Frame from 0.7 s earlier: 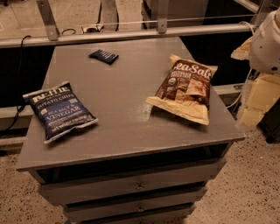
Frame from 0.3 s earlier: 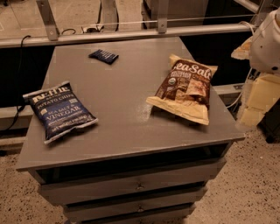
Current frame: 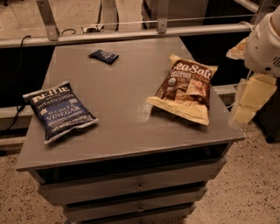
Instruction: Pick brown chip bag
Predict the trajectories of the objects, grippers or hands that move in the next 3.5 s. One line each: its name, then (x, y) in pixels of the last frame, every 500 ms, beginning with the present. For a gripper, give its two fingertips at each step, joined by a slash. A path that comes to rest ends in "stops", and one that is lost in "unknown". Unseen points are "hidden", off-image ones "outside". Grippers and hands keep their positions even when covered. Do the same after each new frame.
brown chip bag: (185, 90) (185, 90) (185, 90) (184, 90) (184, 90) (183, 87) (185, 79) (189, 71)
robot gripper: (234, 126)/(227, 55) (212, 112)/(211, 51) (198, 106)/(201, 53) (188, 103)/(193, 60) (178, 100)/(185, 66) (179, 92)/(184, 68) (181, 82)/(186, 62) (185, 72)/(190, 51)

